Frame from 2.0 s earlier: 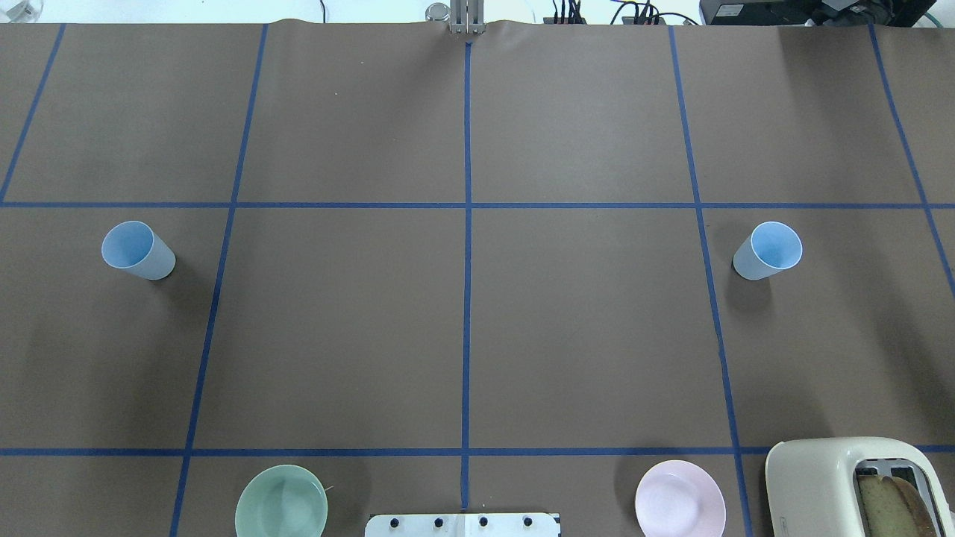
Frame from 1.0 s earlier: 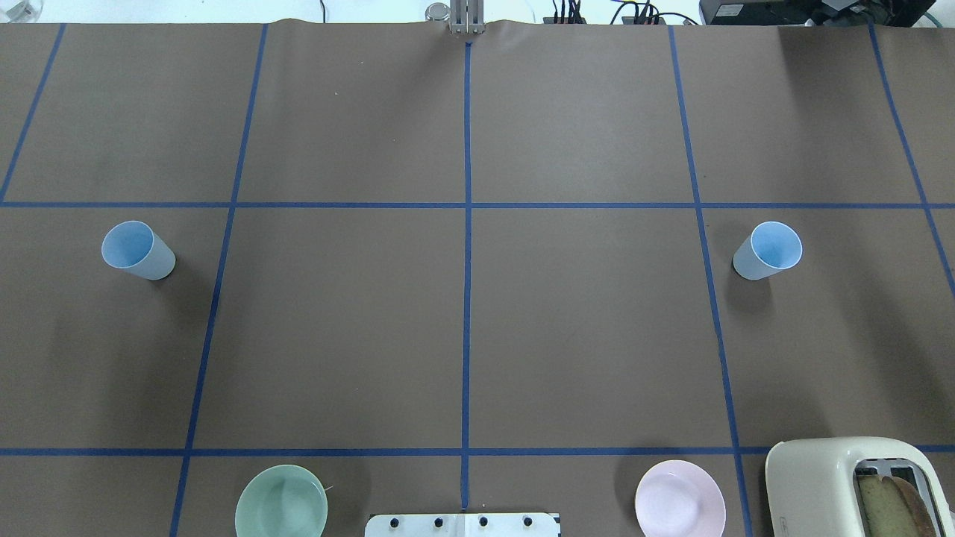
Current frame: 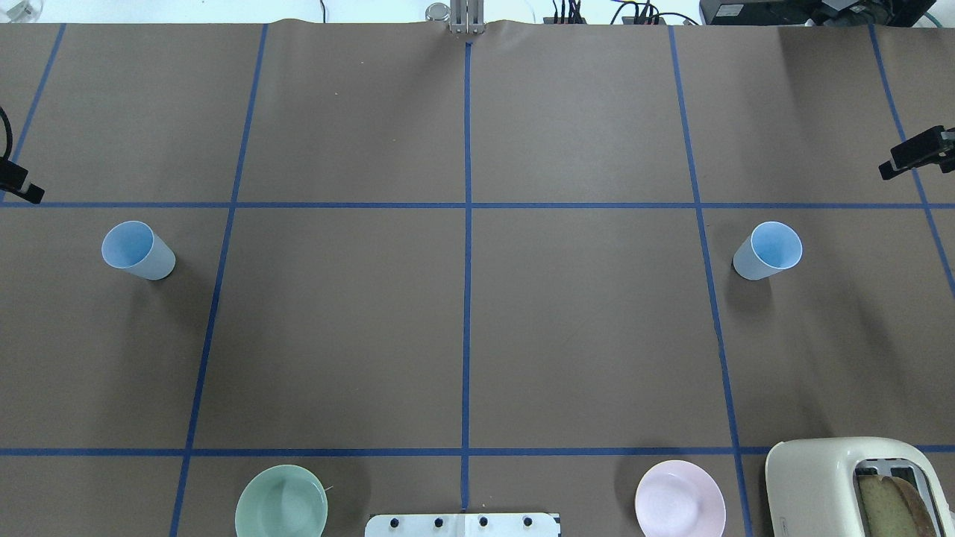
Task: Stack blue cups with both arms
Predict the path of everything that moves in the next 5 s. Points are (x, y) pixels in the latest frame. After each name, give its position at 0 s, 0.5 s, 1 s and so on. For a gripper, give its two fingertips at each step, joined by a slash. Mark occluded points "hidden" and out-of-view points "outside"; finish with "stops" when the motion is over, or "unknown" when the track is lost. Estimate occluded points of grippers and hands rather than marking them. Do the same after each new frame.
light blue cup: (137, 251) (137, 251) (137, 251) (137, 251) (137, 251) (137, 251) (154, 239) (199, 206) (288, 208) (396, 232) (464, 249)
robot's left gripper: outside/(49, 201) (32, 213)/(81, 214) (62, 232)/(107, 233) (79, 241)/(120, 243) (97, 245)/(127, 247) (107, 248)/(127, 250) (124, 243)/(126, 243) (181, 200)/(183, 200) (293, 215)/(295, 215) (397, 244)/(399, 243) (442, 252)/(444, 251)
robot's right gripper: (878, 185)/(931, 178) (866, 211)/(919, 205) (854, 219)/(906, 213) (851, 221)/(902, 214) (850, 221)/(902, 214) (849, 221)/(902, 214) (849, 221)/(901, 214) (847, 224)/(899, 217) (825, 233)/(874, 223) (799, 237)/(845, 225) (788, 244)/(828, 232)

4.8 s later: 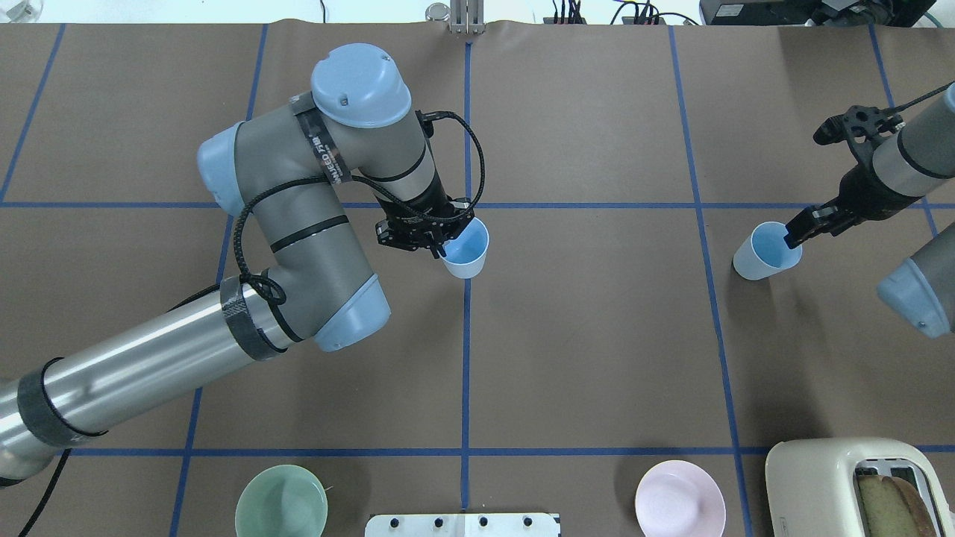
light blue cup: (767, 251) (767, 251) (767, 251) (767, 251) (767, 245) (767, 239) (741, 210) (641, 198) (569, 204) (485, 217) (475, 228)
robot's left gripper: (434, 250)/(436, 250) (441, 254)/(443, 254) (440, 258)/(442, 257) (441, 259)/(445, 258) (437, 258)/(451, 255) (415, 227)/(444, 219) (331, 188)/(360, 181) (240, 163)/(270, 162) (175, 172)/(203, 176) (152, 179)/(181, 185) (150, 180)/(179, 186)
robot's right gripper: (790, 242)/(831, 230) (787, 247)/(824, 236) (782, 254)/(816, 244) (777, 258)/(805, 248) (779, 258)/(799, 251) (790, 246)/(791, 246) (748, 199)/(750, 199) (648, 195)/(650, 194) (565, 217)/(567, 217) (508, 220)/(509, 221) (488, 226)/(490, 227)

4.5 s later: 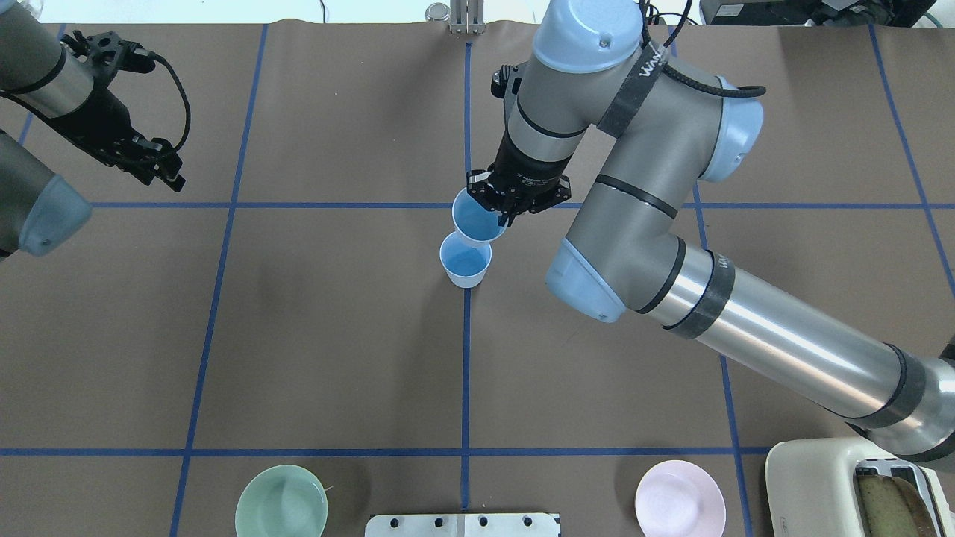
light blue cup: (479, 218) (475, 228) (471, 239) (467, 248) stops
robot's left gripper: (152, 179)/(181, 185) (150, 180)/(179, 186) (150, 181)/(179, 187) (150, 181)/(179, 187) (150, 181)/(179, 187) (150, 182)/(179, 188) (150, 182)/(179, 188) (149, 178)/(178, 184) (124, 158)/(153, 165) (64, 128)/(97, 138) outside
robot's right gripper: (506, 220)/(507, 221) (488, 227)/(489, 227) (489, 231)/(490, 231) (491, 248)/(492, 248) (491, 251)/(493, 251) (492, 250)/(494, 250) (483, 243)/(506, 243) (491, 204)/(552, 207) (643, 140)/(702, 139) (757, 110)/(820, 109) (839, 115)/(904, 115)

